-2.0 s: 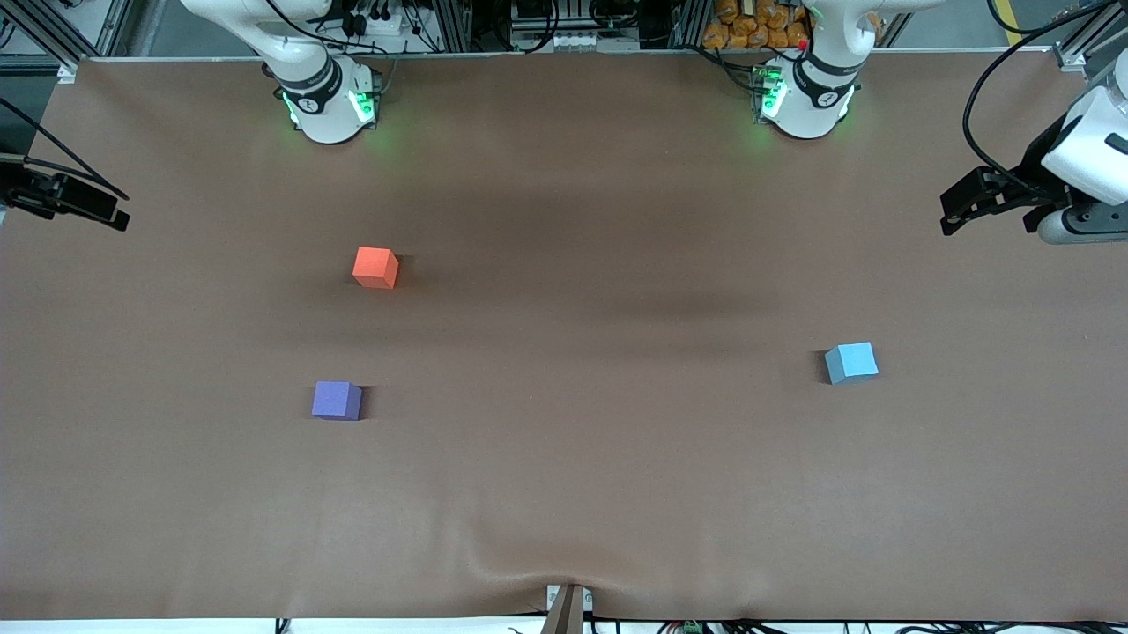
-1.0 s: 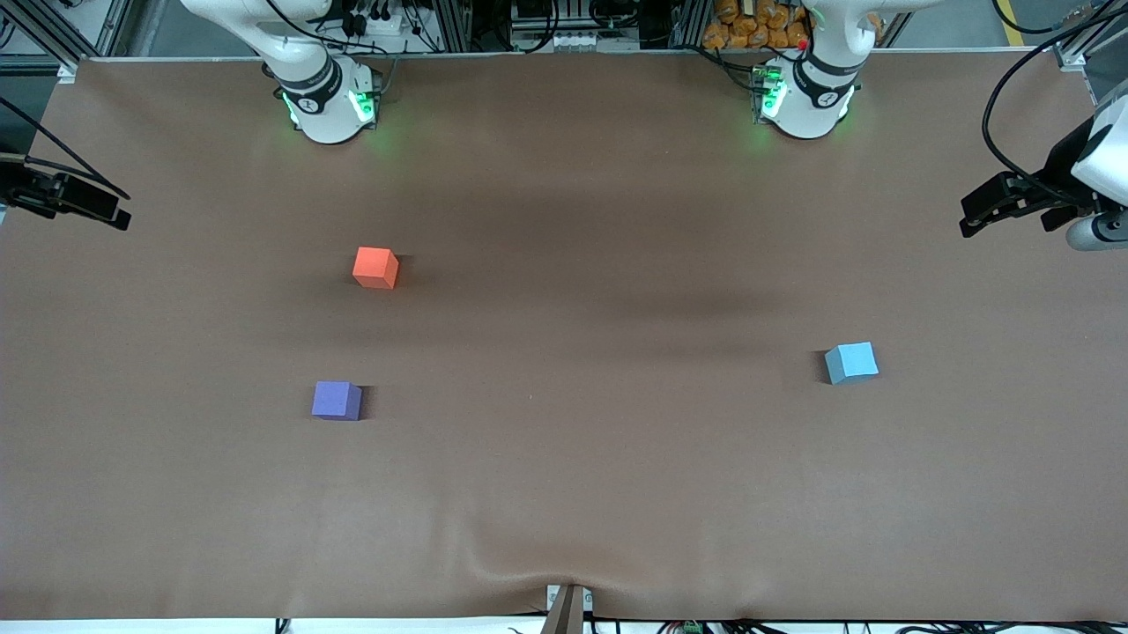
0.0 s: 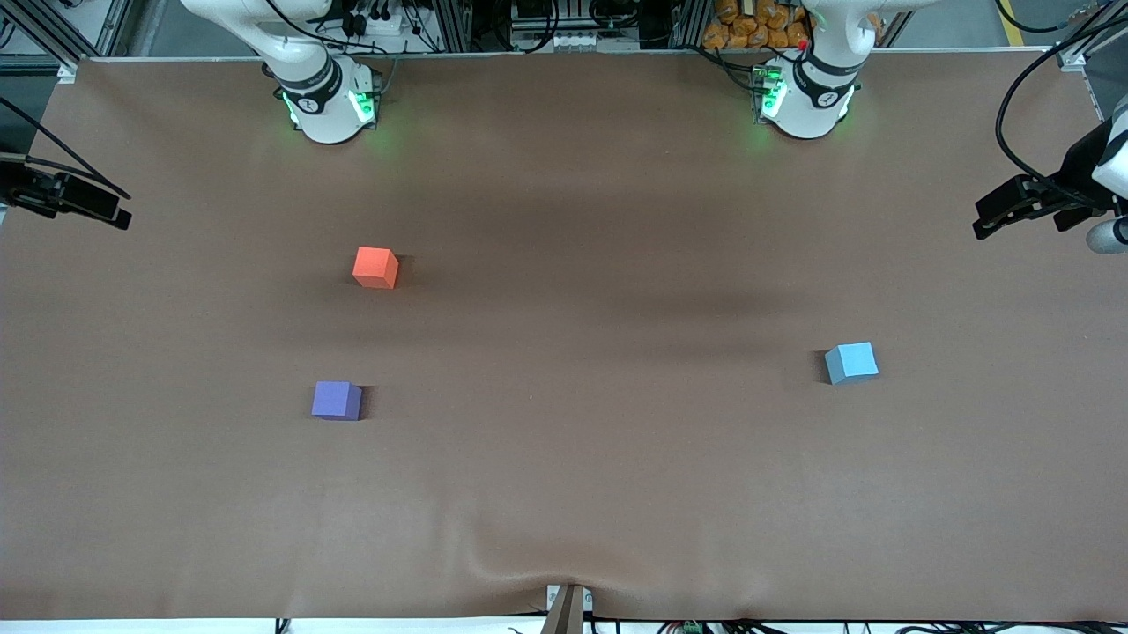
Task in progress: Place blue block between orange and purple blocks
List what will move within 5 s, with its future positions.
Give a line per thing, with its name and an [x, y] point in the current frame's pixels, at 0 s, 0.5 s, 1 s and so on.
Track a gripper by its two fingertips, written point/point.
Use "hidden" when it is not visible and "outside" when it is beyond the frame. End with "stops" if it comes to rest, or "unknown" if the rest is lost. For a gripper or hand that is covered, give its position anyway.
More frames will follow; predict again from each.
robot's left gripper: [980, 233]/[1054, 225] [979, 234]/[1053, 225] [976, 237]/[1050, 229] [975, 238]/[1049, 232] [967, 253]/[1038, 246] [941, 284]/[1006, 278] [892, 322]/[949, 319] [856, 357]/[907, 355] [838, 367]/[887, 365] [828, 366]/[875, 364] [829, 366]/[876, 364]

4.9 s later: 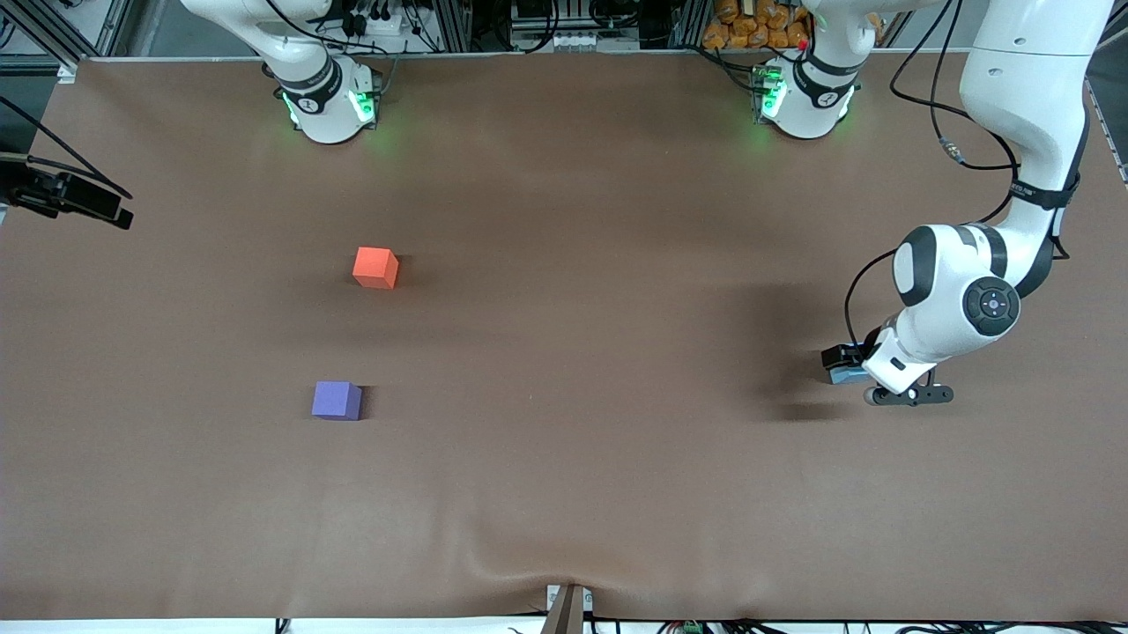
light blue block: [851, 363] [851, 363] [851, 363] [850, 363] [848, 363] [833, 367] [765, 366] [640, 352] [557, 332] [525, 321] [517, 318]
robot's left gripper: [829, 366]/[876, 364] [830, 366]/[877, 364] [831, 366]/[878, 363] [828, 362]/[874, 359] [825, 359]/[867, 357] [829, 362]/[857, 361] [756, 370]/[784, 366] [632, 353]/[658, 341] [530, 329]/[549, 312] [504, 320]/[519, 299] [512, 341]/[536, 305]
robot's right gripper: [61, 213]/[128, 222] [61, 213]/[128, 222] [61, 213]/[128, 222] [61, 213]/[128, 222] [61, 213]/[128, 222] [61, 213]/[128, 222] [61, 213]/[128, 223] [77, 223]/[143, 230] [152, 249]/[219, 248] [212, 289]/[276, 286] [313, 325]/[366, 325]

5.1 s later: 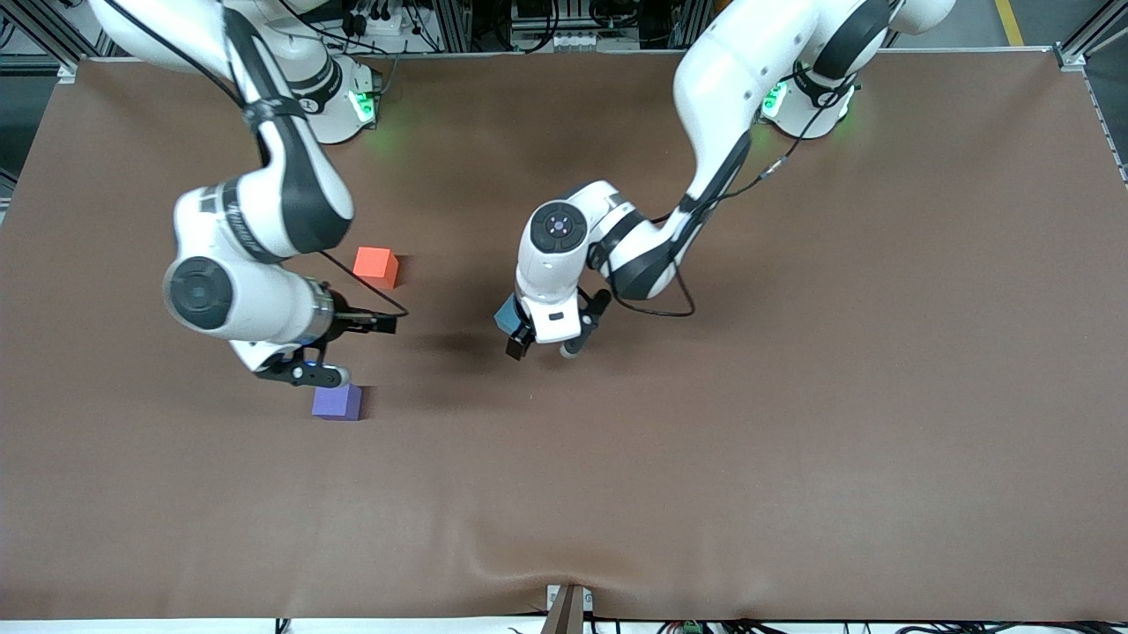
light blue block: [516, 317] [516, 317] [516, 317] [516, 318] [499, 321] [453, 323] [408, 325] [368, 334] [348, 336] [349, 332] [352, 328]
robot's left gripper: [520, 349]/[545, 312] [635, 384]/[670, 342] [800, 402]/[850, 365] [974, 367]/[1040, 349] [999, 297]/[1072, 287] [970, 263]/[1045, 257] [973, 245]/[1049, 239] stops
robot's right gripper: [337, 320]/[388, 326] [401, 300]/[441, 328] [457, 294]/[494, 325] [486, 289]/[521, 316] [503, 303]/[536, 327] [502, 315]/[523, 330] [387, 318]/[416, 326] [338, 336]/[366, 335] [329, 341]/[355, 342] [340, 333]/[365, 335] [343, 327]/[368, 330]

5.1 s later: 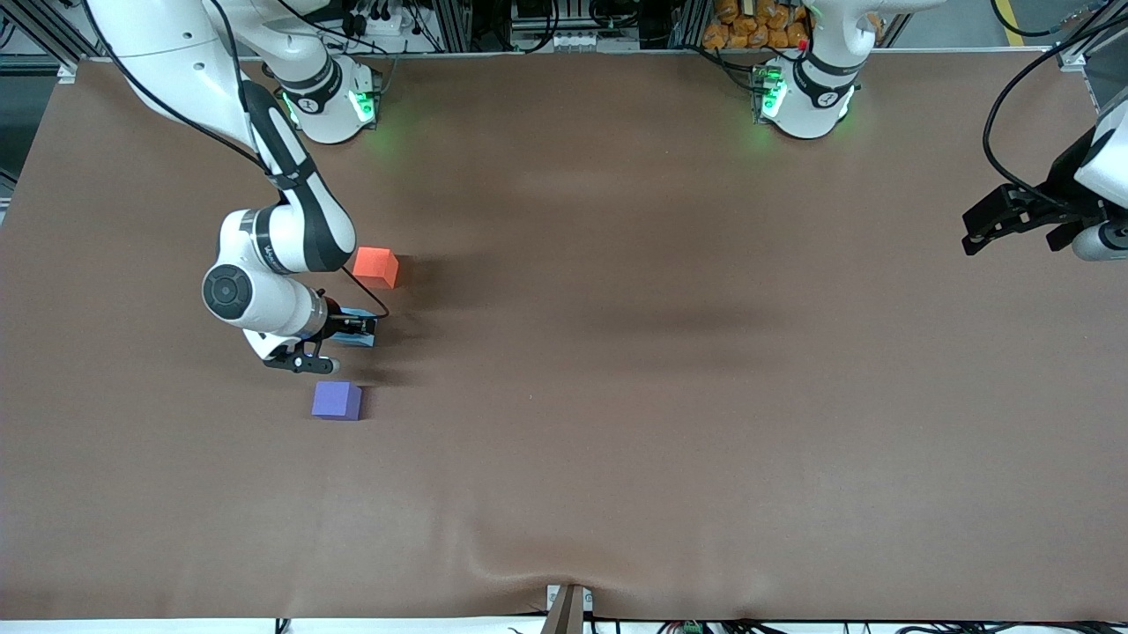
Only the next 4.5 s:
robot's left gripper: [970, 249]/[1047, 244] [968, 248]/[1045, 244] [967, 239]/[1043, 233] [971, 236]/[1047, 230] [971, 235]/[1048, 230] [976, 234]/[1054, 229] [972, 234]/[1050, 229] [971, 234]/[1049, 229] [962, 232]/[1040, 228] [950, 227]/[1028, 225]
robot's right gripper: [343, 328]/[368, 330] [347, 331]/[373, 333] [337, 330]/[380, 334] [298, 321]/[345, 325] [181, 284]/[235, 284] [70, 214]/[137, 214] [32, 190]/[106, 191] [34, 195]/[108, 196] stops

